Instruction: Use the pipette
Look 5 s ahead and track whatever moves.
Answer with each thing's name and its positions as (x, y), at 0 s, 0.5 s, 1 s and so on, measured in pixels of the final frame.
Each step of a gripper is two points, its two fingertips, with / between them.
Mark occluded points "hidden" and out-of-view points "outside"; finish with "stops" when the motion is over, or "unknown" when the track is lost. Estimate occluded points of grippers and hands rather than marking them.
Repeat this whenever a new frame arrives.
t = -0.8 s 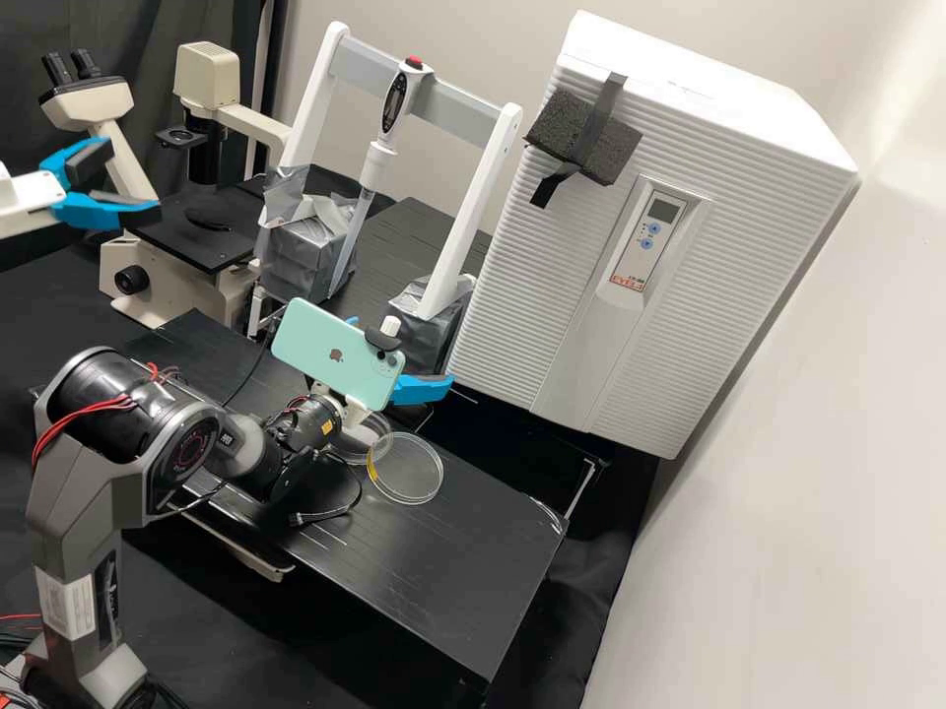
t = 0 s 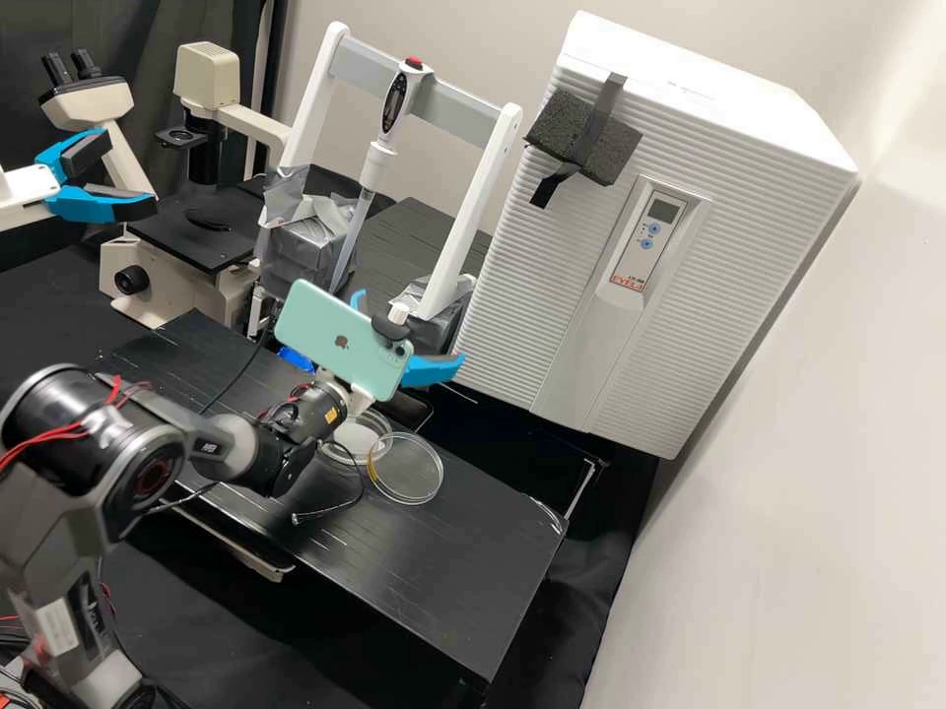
robot's left gripper: (124, 200)/(86, 140) (128, 210)/(90, 150) (127, 209)/(83, 151) (133, 216)/(88, 159) (134, 213)/(90, 157) (135, 216)/(91, 161) (138, 220)/(94, 165) (138, 221)/(94, 166) (142, 228)/(101, 172) stops
robot's right gripper: (457, 367)/(360, 302) (444, 249)/(333, 187) (442, 192)/(330, 137) (414, 166)/(381, 149) (414, 166)/(381, 149) (406, 163)/(373, 147) (404, 163)/(371, 147) (405, 163)/(372, 147) (405, 162)/(372, 146) (414, 148)/(380, 134) (404, 136)/(369, 118)

